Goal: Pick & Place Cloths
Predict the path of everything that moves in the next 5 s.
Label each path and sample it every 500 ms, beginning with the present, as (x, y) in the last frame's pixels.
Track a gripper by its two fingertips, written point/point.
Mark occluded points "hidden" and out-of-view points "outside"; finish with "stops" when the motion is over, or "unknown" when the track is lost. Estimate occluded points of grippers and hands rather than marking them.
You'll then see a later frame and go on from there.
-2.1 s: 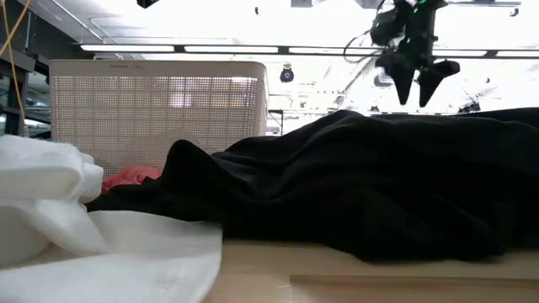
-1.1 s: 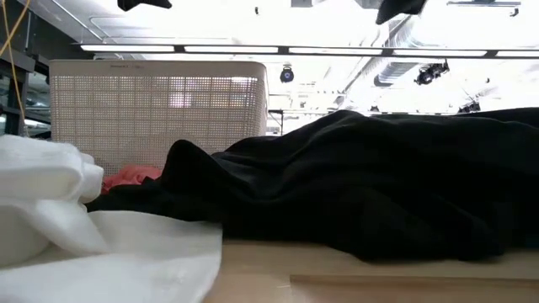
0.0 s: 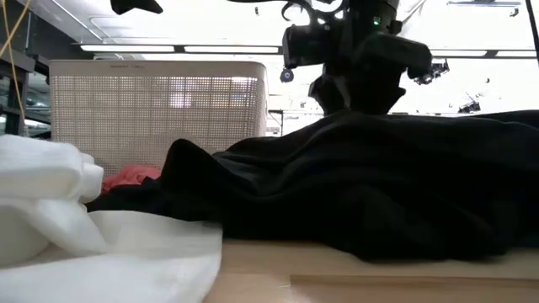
large black garment: (362, 183) (362, 184) (362, 185) (337, 142) (296, 70) (263, 13) hidden hidden hidden hidden (285, 3)
robot's left gripper: (165, 0)/outside (165, 0)/outside outside outside outside outside outside outside outside outside outside
robot's right gripper: (347, 153)/(334, 152) (352, 161)/(350, 161) (351, 180)/(337, 177) (354, 154)/(354, 155) outside outside outside outside outside outside outside

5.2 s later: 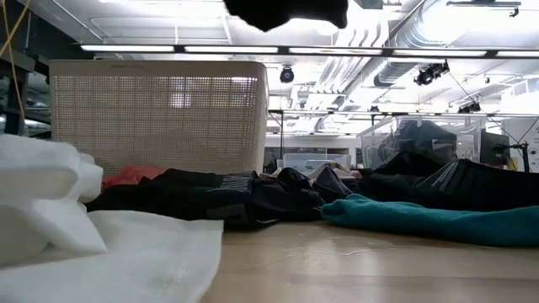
large black garment: (285, 3) (310, 3) (291, 7) (261, 28) (232, 50) (202, 72) (190, 107) (181, 123) (175, 131) (168, 135) (168, 135)
robot's left gripper: outside outside outside outside outside (208, 25)/(209, 25) (198, 78)/(200, 77) (189, 92)/(198, 89) (190, 60)/(204, 49) (182, 29)/(188, 14) (161, 18)/(162, 2)
robot's right gripper: outside outside outside outside outside outside outside outside outside (395, 41)/(388, 63) (404, 120)/(398, 131)

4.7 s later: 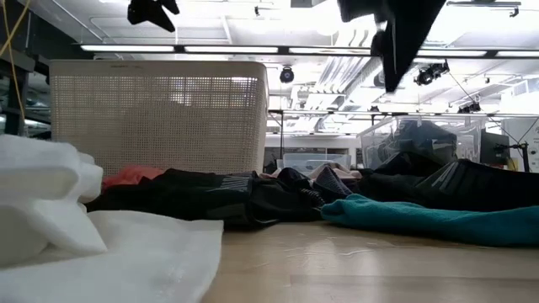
black sock with grey stripes: (453, 184) (453, 184) (453, 184) (456, 188) (456, 177) (431, 93) (369, 45) (375, 47) (398, 88) (413, 124) (413, 141)
robot's left gripper: (176, 19)/(180, 3) (155, 11)/outside outside outside outside outside outside outside outside stops
robot's right gripper: (400, 74)/(392, 92) (403, 136)/(405, 145) (400, 182)/(423, 176) (435, 209)/(455, 200) (445, 176)/(447, 175) (415, 40)/(418, 43) outside (379, 28)/(381, 28) (407, 59)/(409, 58) (407, 100)/(409, 100) (413, 135)/(413, 135)

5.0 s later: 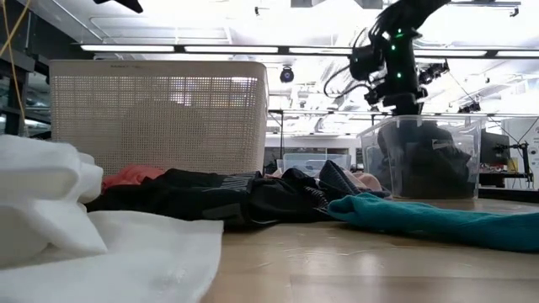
teal sock: (442, 223) (442, 223) (442, 223) (442, 223) (442, 223) (442, 223) (442, 223) (442, 223) (448, 211) (459, 192) (444, 148)
robot's left gripper: (144, 1)/outside (144, 1)/outside (144, 1)/outside (144, 1)/outside (139, 3)/outside (134, 4)/outside (129, 6)/outside (123, 1)/outside outside outside outside
robot's right gripper: (413, 135)/(413, 135) (417, 153)/(418, 153) (416, 142)/(418, 141) (409, 114)/(425, 118) (413, 58)/(436, 76) (402, 12)/(442, 38) (391, 33)/(468, 65) (419, 153)/(528, 167) (446, 233)/outside (490, 241)/(502, 242) (442, 122)/(443, 122)

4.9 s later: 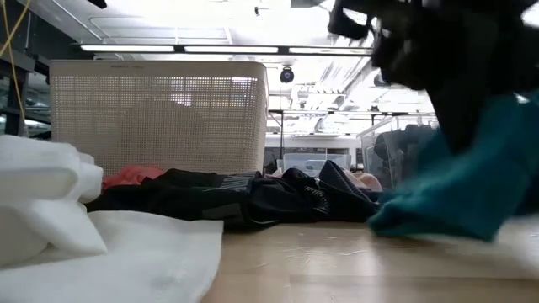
teal sock: (467, 177) (385, 96) (355, 115) (325, 133) hidden hidden hidden hidden hidden hidden hidden
robot's left gripper: outside (103, 3)/outside outside outside outside outside outside outside stops
robot's right gripper: (462, 152)/(463, 152) (354, 61)/(355, 62) (327, 91)/(327, 91) (323, 121)/(323, 121) (318, 153)/(318, 153) (317, 153)/(318, 151) (299, 128)/(315, 138) (300, 129)/(322, 137) (317, 157)/(341, 164) (318, 168)/(338, 172) (319, 180)/(335, 183)

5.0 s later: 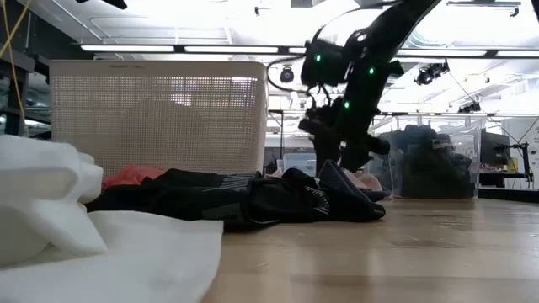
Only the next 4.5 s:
pink sock: (335, 184) (335, 184) (333, 183) (334, 167) (337, 173) (338, 176) stops
beige and grey sock: (310, 178) (310, 178) (310, 178) (308, 151) (311, 157) (311, 166) (312, 175) (312, 178) (309, 174) (311, 148)
robot's left gripper: outside outside outside outside outside outside outside outside outside (115, 1)/outside
robot's right gripper: (319, 180)/(335, 183) (325, 200)/(342, 201) (331, 200)/(332, 200) (320, 146)/(321, 146) (321, 155)/(322, 155) (327, 177)/(336, 181) (291, 156)/(314, 170) (289, 191)/(311, 199) (298, 204)/(306, 207) (291, 163)/(292, 163)

